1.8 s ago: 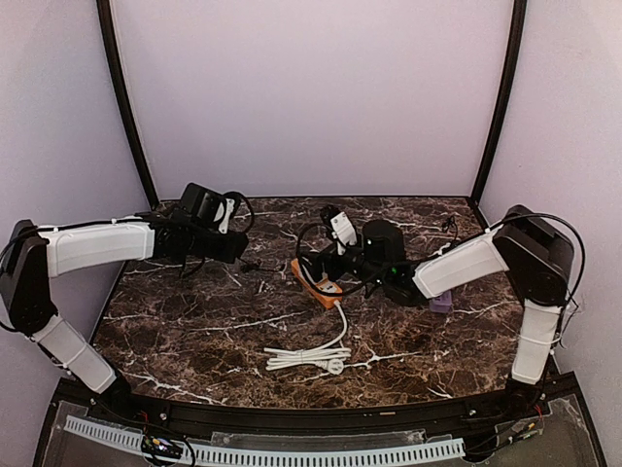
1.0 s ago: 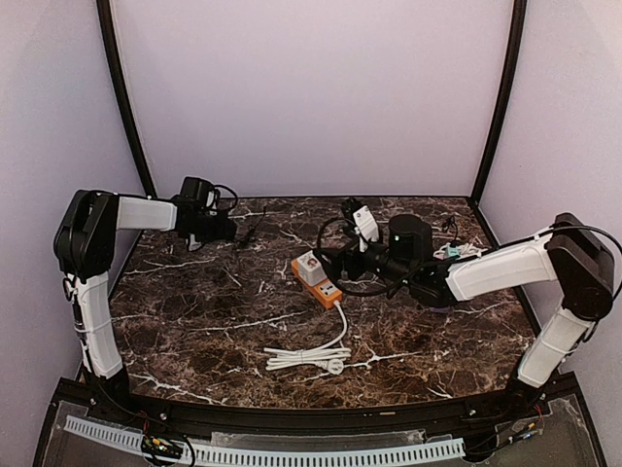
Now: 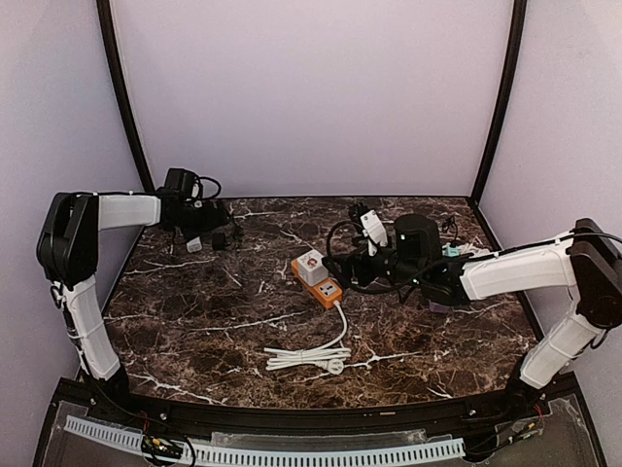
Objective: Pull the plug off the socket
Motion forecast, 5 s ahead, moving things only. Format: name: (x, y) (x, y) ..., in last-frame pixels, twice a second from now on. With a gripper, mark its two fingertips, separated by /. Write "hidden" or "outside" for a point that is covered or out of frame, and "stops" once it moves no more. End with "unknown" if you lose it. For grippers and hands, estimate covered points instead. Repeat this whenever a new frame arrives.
white cube adapter: (312, 268) (312, 268) (312, 268) (313, 268) (313, 268) (312, 268) (308, 270) (296, 278) (288, 281) (284, 280) (279, 281)
orange power strip: (317, 282) (317, 282) (317, 282) (317, 282) (317, 281) (317, 281) (313, 284) (301, 292) (293, 296) (289, 295) (284, 296)
robot's left gripper: (205, 231)/(231, 218) (229, 222)/(256, 214) (273, 244)/(299, 255) (298, 253)/(319, 269) (306, 259)/(318, 271) (302, 263)/(315, 275) (294, 269)/(308, 279) (282, 278)/(297, 287) (281, 279)/(296, 289) (279, 279)/(294, 288) (274, 278)/(290, 288)
robot's right gripper: (323, 261)/(351, 242) (335, 273)/(360, 256) (348, 287)/(371, 273) (351, 287)/(374, 273) (350, 287)/(373, 273) (346, 301)/(366, 287) (327, 299)/(346, 281) (304, 324)/(321, 301) (299, 317)/(315, 297) (296, 314)/(307, 301) (294, 313)/(303, 301)

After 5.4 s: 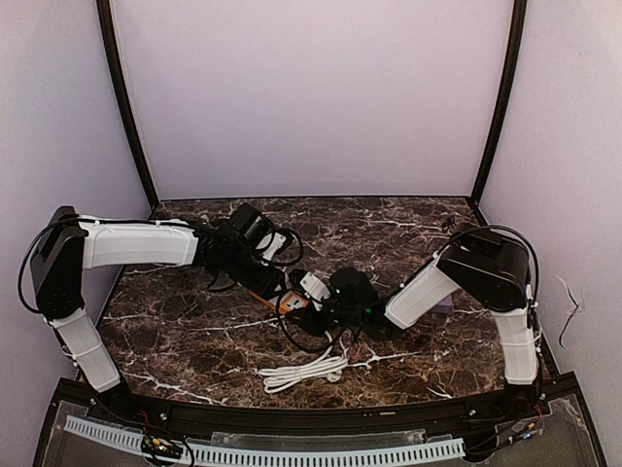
white cube adapter: (273, 284) (272, 284) (271, 281) (270, 279) (268, 281) (269, 282) (273, 270) (272, 264) (235, 243) (200, 256) (192, 259)
robot's left gripper: (267, 281)/(283, 291) (267, 280)/(283, 291) (263, 275)/(279, 284) (263, 275)/(279, 285) (263, 276)/(280, 287) (266, 279)/(282, 290) (265, 269)/(281, 277) (265, 258)/(282, 268) (222, 240)/(240, 241) (188, 261)/(202, 253) (185, 264)/(196, 254)

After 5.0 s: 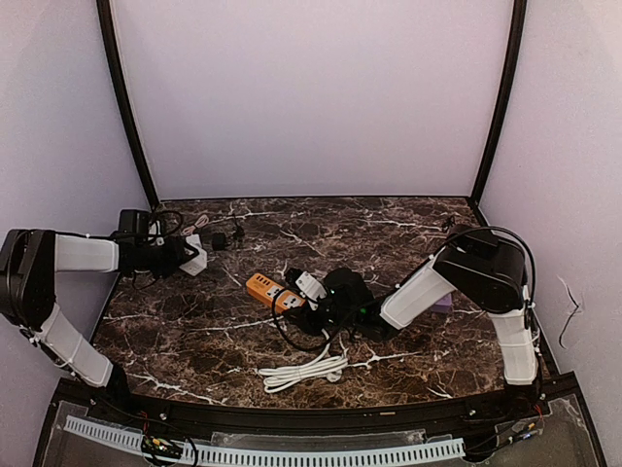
white cube adapter: (192, 259) (184, 264) (174, 273) stops
orange power strip: (275, 294) (275, 294) (275, 294) (274, 293) (286, 267) (346, 192) (358, 173) (358, 188) (359, 204) (359, 212) (358, 210)
robot's left gripper: (185, 263)/(196, 253) (178, 269)/(190, 257) (164, 278)/(186, 257) (156, 261)/(180, 241) (176, 259)/(205, 248) (174, 263)/(204, 253) (174, 262)/(204, 252) stops
robot's right gripper: (284, 314)/(295, 302) (285, 314)/(295, 302) (285, 314)/(295, 302) (284, 312)/(295, 300) (293, 281)/(305, 270) (346, 200)/(360, 195) (352, 187)/(366, 183) (355, 220)/(368, 215) (353, 222)/(372, 216) (349, 197)/(378, 189) (339, 221)/(371, 210)

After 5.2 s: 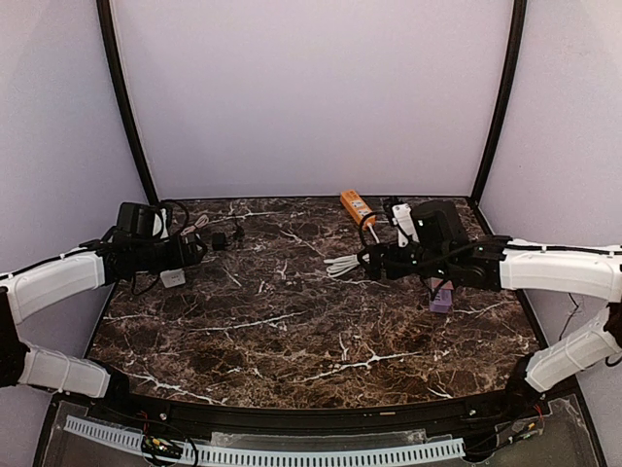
purple power strip: (440, 286) (440, 286) (440, 286) (439, 285) (438, 283) (432, 284) (416, 293) (388, 322) (338, 346) (309, 347) (313, 336)
pink cube adapter: (445, 273) hidden (445, 273) (445, 271) (444, 268) (437, 269) (421, 278) (392, 305) (336, 331) (305, 334) (310, 326)
teal plug: hidden hidden (451, 257) (450, 254) (449, 251) (443, 251) (428, 260) (399, 288) (340, 314) (307, 316) (312, 308)
robot's left gripper: (177, 258)/(207, 249) (181, 257)/(210, 248) (182, 257)/(211, 247) (184, 257)/(213, 247) (184, 257)/(213, 247) (185, 257)/(213, 247) (185, 257)/(213, 247) (185, 257)/(213, 247) (185, 253)/(214, 242) (184, 254)/(213, 244) (190, 254)/(220, 246)
robot's right gripper: (358, 256)/(392, 247) (407, 300)/(444, 303) (430, 297)/(464, 304) (424, 304)/(453, 309) (424, 304)/(448, 307) (427, 303)/(443, 305) (405, 318)/(422, 317) (392, 360)/(409, 356) (335, 385)/(352, 374) (323, 374)/(336, 361) (325, 363)/(352, 335)

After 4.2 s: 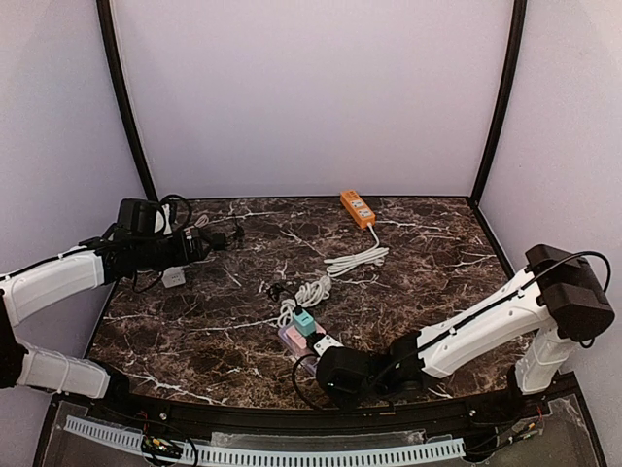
purple power strip: (306, 353) (311, 341) stops
pink cube adapter: (301, 339) (307, 330) (312, 327) (313, 326) stops
teal plug: (303, 322) (309, 312) (312, 308) stops
robot's left gripper: (184, 254)/(213, 244) (186, 256)/(216, 247) (194, 250)/(225, 247) (239, 277)/(262, 291) (260, 298)/(278, 316) (276, 303)/(292, 317) (294, 303)/(310, 316) (304, 304)/(320, 316) (306, 303)/(317, 312) stops
robot's right gripper: (321, 387)/(336, 374) (328, 366)/(349, 344) (326, 346)/(355, 317) (326, 340)/(353, 308) (311, 344)/(335, 311) (308, 343)/(330, 315) (306, 339)/(324, 317) (306, 338)/(322, 318) (306, 337)/(322, 318) stops

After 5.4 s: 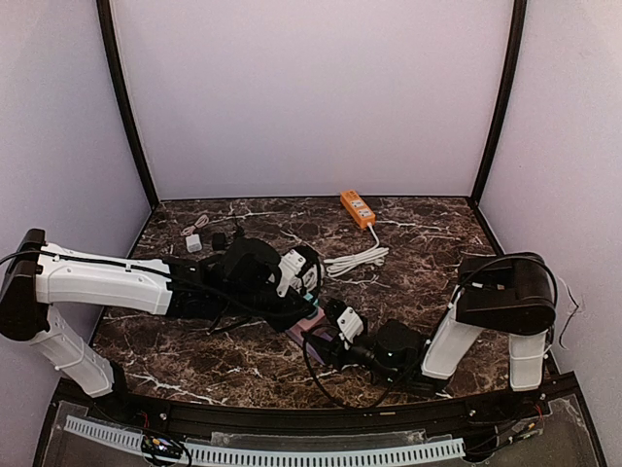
teal plug: (307, 306) (306, 305) (305, 304) (304, 301) (297, 273) (244, 236) (213, 272) (210, 284) (218, 281) (222, 280) hidden
robot's left gripper: (302, 300)/(313, 309) (301, 299)/(312, 307) (300, 298)/(311, 307) (299, 297)/(310, 306) (307, 270)/(317, 277) (230, 227)/(243, 228) (196, 272)/(209, 274) (206, 279)/(218, 281) (210, 274)/(231, 278) (206, 243)/(240, 246) (237, 268)/(268, 281)
robot's right gripper: (302, 333)/(318, 314) (301, 333)/(318, 314) (301, 332)/(317, 313) (299, 330)/(316, 312) (300, 332)/(316, 314) (300, 332)/(316, 314) (300, 332)/(317, 314) (300, 332)/(317, 314) (300, 332)/(317, 314) (298, 338)/(326, 308) (297, 352)/(324, 322)

